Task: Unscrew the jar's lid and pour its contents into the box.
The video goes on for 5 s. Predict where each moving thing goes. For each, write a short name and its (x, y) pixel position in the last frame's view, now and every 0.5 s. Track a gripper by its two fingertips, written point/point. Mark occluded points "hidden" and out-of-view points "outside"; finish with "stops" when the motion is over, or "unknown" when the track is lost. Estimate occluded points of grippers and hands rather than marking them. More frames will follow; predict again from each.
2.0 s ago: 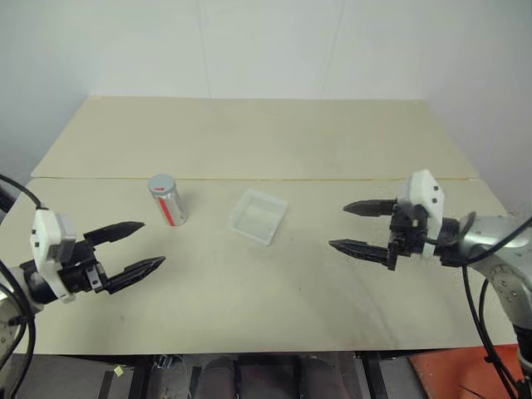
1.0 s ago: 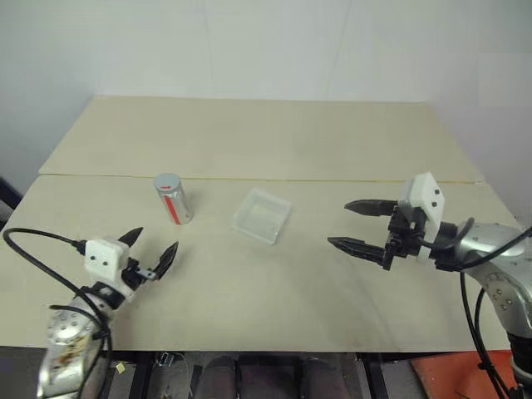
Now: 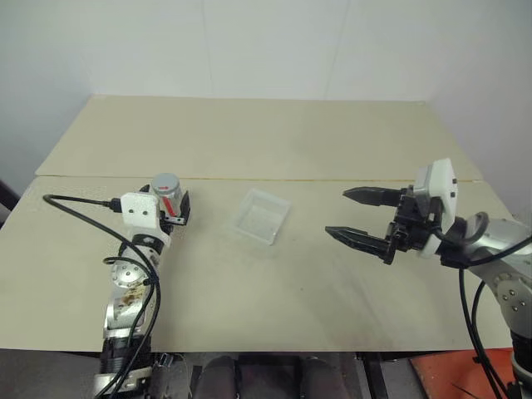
silver jar with red stripe: (172, 200) (173, 200) (175, 198) (182, 193) (197, 185) (224, 188) (225, 188) (222, 195) (218, 217) (206, 208) (212, 199)
gray lid with red arrow: (165, 183) (167, 182) (169, 181) (177, 175) (193, 166) (220, 164) (222, 164) (219, 173) (215, 193) (200, 184) (207, 176)
left gripper: (150, 184)/(187, 190) (155, 182)/(192, 186) (161, 177)/(197, 180) (171, 173)/(201, 177) (202, 167)/(220, 178) (249, 173)/(254, 195) (251, 173)/(255, 196) (248, 183)/(253, 207) (246, 210)/(246, 235) (240, 197)/(234, 221) (238, 184)/(237, 204)
right gripper: (343, 193)/(324, 228) (340, 193)/(323, 228) (339, 193)/(323, 230) (325, 185)/(309, 224) (289, 164)/(270, 201) (235, 139)/(210, 170) (229, 146)/(205, 175) (222, 158)/(206, 185) (213, 174)/(218, 210) (225, 164)/(220, 202) (224, 151)/(198, 183)

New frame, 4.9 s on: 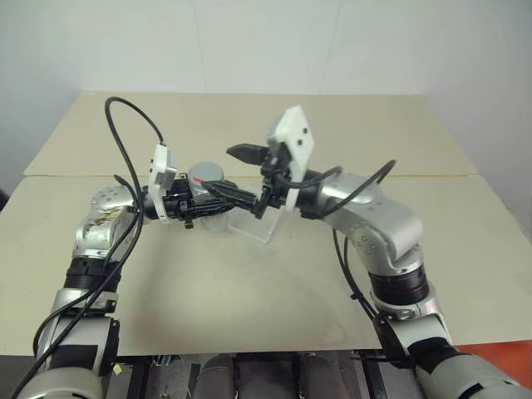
silver jar with red stripe: (211, 199) (214, 195) (214, 197) (205, 197) (205, 198) (215, 193) (216, 192) (214, 194) (207, 195) (203, 193) (214, 188)
gray lid with red arrow: (206, 177) (210, 171) (209, 174) (199, 173) (199, 174) (211, 169) (212, 169) (210, 170) (202, 171) (197, 169) (209, 164)
left gripper: (237, 185)/(236, 205) (240, 180)/(241, 200) (240, 183)/(240, 203) (232, 181)/(234, 201) (230, 182)/(234, 200) (239, 177)/(242, 197) (239, 177)/(243, 197) (237, 179)/(240, 199) (231, 180)/(235, 199) (227, 178)/(232, 196) (238, 173)/(241, 192)
right gripper: (226, 150)/(200, 183) (218, 152)/(190, 181) (219, 152)/(191, 182) (241, 149)/(214, 177) (254, 145)/(228, 173) (221, 142)/(193, 173) (216, 144)/(187, 175) (220, 146)/(191, 178) (242, 144)/(213, 172) (254, 140)/(225, 168) (230, 138)/(200, 166)

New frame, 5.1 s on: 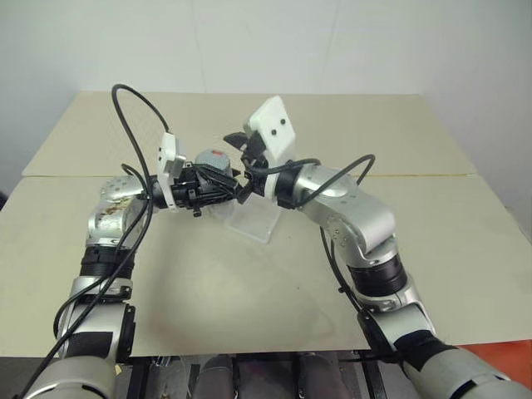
silver jar with red stripe: (218, 187) (218, 189) (216, 190) (210, 190) (207, 192) (206, 190) (209, 190) (209, 190) (207, 193) stops
gray lid with red arrow: (213, 163) (214, 165) (212, 166) (205, 167) (202, 168) (199, 166) (204, 165) (203, 166) (202, 168) stops
left gripper: (241, 172)/(244, 191) (241, 174)/(244, 194) (239, 175)/(243, 194) (234, 176)/(238, 195) (232, 177)/(236, 195) (231, 176)/(235, 194) (234, 175)/(238, 194) (234, 176)/(238, 195) (232, 179)/(235, 198) stops
right gripper: (223, 138)/(192, 165) (217, 136)/(187, 165) (225, 140)/(196, 171) (234, 141)/(206, 173) (251, 138)/(223, 165) (258, 137)/(230, 163) (224, 140)/(197, 170) (209, 141)/(183, 173) (204, 144)/(179, 176) (205, 145)/(180, 178) (196, 154)/(180, 179)

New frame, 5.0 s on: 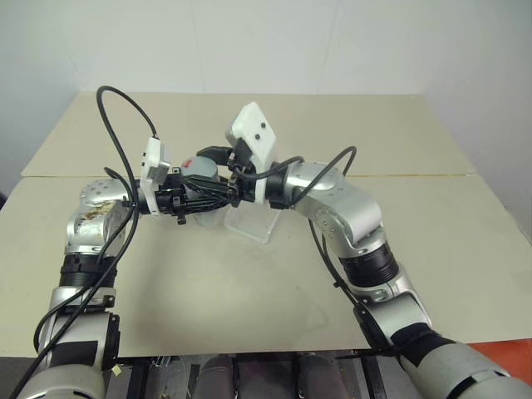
silver jar with red stripe: (205, 195) (205, 209) (198, 205) (190, 197) (201, 182) (211, 166) (238, 160) (259, 162) (241, 154) (223, 145) (212, 184)
gray lid with red arrow: (199, 170) (203, 183) (239, 172) (286, 156) (307, 183) (327, 210) (334, 215) stops
left gripper: (229, 180)/(233, 200) (231, 195)/(236, 218) (225, 192)/(228, 214) (218, 183)/(221, 203) (223, 170)/(229, 189) (228, 157)/(237, 175) (257, 150)/(264, 165) (275, 157)/(285, 161) (248, 142)/(264, 151) (222, 128)/(243, 140) (204, 167)/(229, 175)
right gripper: (196, 154)/(180, 179) (194, 166)/(185, 195) (233, 156)/(222, 182) (287, 142)/(269, 160) (311, 161)/(290, 179) (336, 181)/(311, 198) (334, 182)/(314, 204) (326, 180)/(309, 202) (322, 178)/(305, 199) (318, 175)/(301, 195) (319, 176)/(301, 196)

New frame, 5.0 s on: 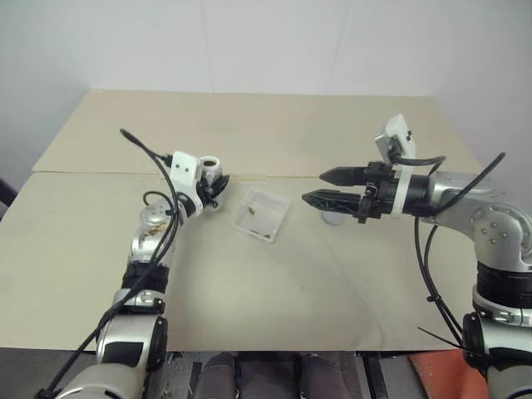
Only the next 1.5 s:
silver jar with red stripe: (212, 184) (209, 193) stops
left gripper: (204, 167)/(229, 175) (200, 179)/(233, 186) (192, 199)/(222, 213) (181, 206)/(191, 245)
right gripper: (319, 176)/(301, 196) (317, 180)/(300, 201) (318, 182)/(302, 204) (332, 197)/(315, 225)

